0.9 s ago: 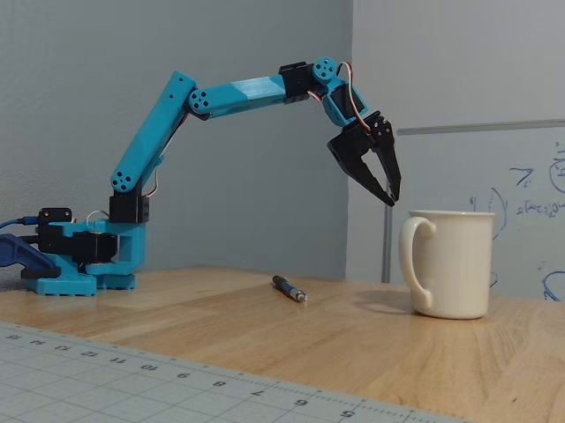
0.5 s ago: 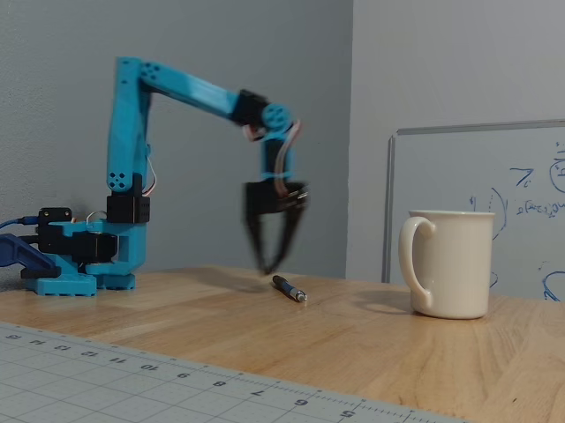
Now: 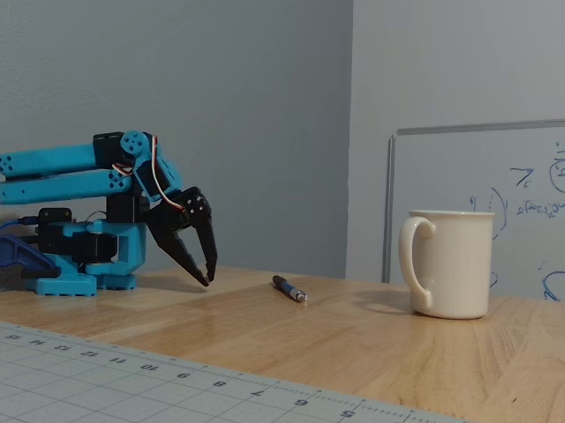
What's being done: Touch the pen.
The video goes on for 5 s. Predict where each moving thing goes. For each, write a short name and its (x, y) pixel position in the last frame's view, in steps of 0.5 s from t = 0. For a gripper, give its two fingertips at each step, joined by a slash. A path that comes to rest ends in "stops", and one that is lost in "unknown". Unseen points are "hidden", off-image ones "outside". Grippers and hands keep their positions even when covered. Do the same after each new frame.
black robot gripper: (207, 286)/(211, 280) (209, 284)/(213, 279) (214, 275)/(218, 270) (219, 265)/(224, 260) (247, 243)/(251, 238) (268, 252)/(273, 247) (278, 270)/(284, 265) (282, 277)/(288, 272) (281, 285)/(287, 279) stops

